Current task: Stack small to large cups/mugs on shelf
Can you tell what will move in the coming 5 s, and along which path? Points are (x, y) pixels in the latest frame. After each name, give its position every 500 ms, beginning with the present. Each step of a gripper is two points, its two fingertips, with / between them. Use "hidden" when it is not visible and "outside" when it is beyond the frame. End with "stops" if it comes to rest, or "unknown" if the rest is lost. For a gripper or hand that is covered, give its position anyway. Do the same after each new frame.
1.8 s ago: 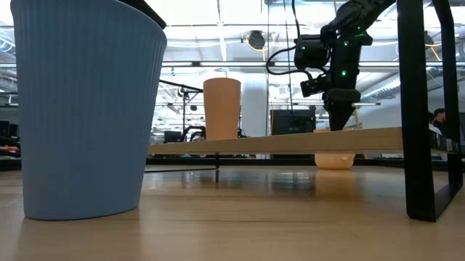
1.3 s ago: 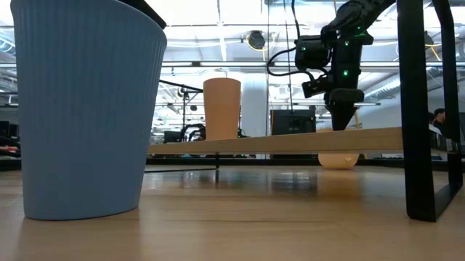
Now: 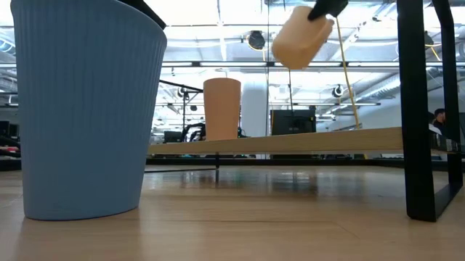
peach mug with handle: (302, 38) (290, 21) (278, 3) stops
robot's left gripper: (169, 22)/(169, 21) (169, 21)/(169, 21) (172, 17)/(172, 16) (176, 10)/(176, 9) stops
robot's right gripper: (308, 20)/(308, 20) outside outside outside stops

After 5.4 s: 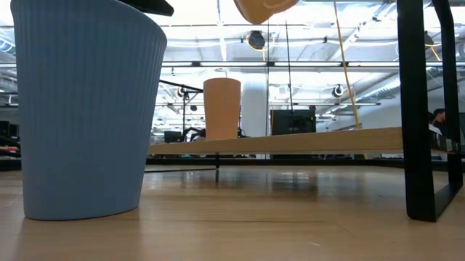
peach mug with handle: (267, 1) (264, 22) (268, 56) (274, 86) (277, 104) (276, 111) stops
robot's right gripper: outside (278, 6)/(278, 6) (292, 36)/(292, 36) (297, 71)/(297, 71) (300, 81)/(297, 81) (300, 85)/(293, 86) (301, 87)/(290, 88) (303, 66)/(293, 68) (308, 10)/(303, 16) outside outside

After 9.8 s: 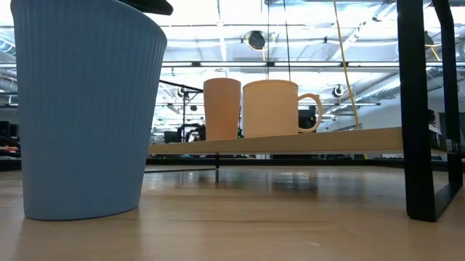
wooden cup with cord: hidden hidden hidden hidden (369, 3) (338, 4) (320, 0) (330, 0) (336, 0) (332, 6) (327, 22)

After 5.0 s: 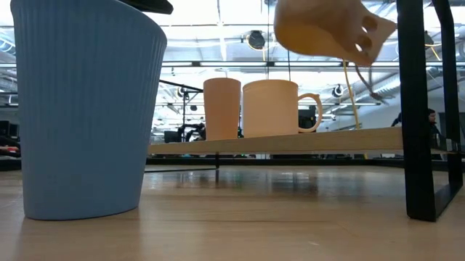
wooden cup with cord: (327, 22) (341, 48) (358, 74) (363, 85) (363, 94) (359, 102) stops
robot's right gripper: outside (335, 8)/(335, 11) (359, 37)/(358, 40) (369, 55)/(368, 58) (363, 59)/(363, 61) (358, 72)/(357, 74) (366, 71)/(364, 76) (366, 67)/(361, 78) (348, 26)/(344, 45) (285, 23)/(286, 37) (292, 59)/(292, 61)

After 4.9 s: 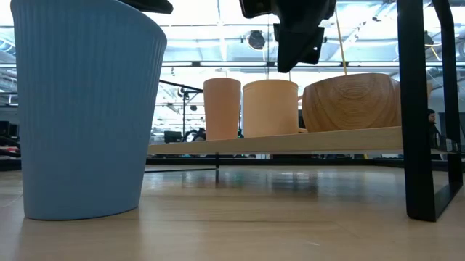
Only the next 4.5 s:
robot's left gripper: (176, 5)/(176, 3) (176, 5)/(176, 3) (176, 5)/(176, 3) (176, 5)/(176, 3) (176, 3)/(175, 1) (171, 1)/outside (147, 9)/(146, 7) outside (127, 9)/(126, 8) (130, 43)/(124, 44)
robot's right gripper: (288, 56)/(288, 60) (296, 75)/(296, 75) (312, 82)/(312, 82) (310, 75)/(310, 75) (285, 36)/(285, 36) outside outside outside outside outside

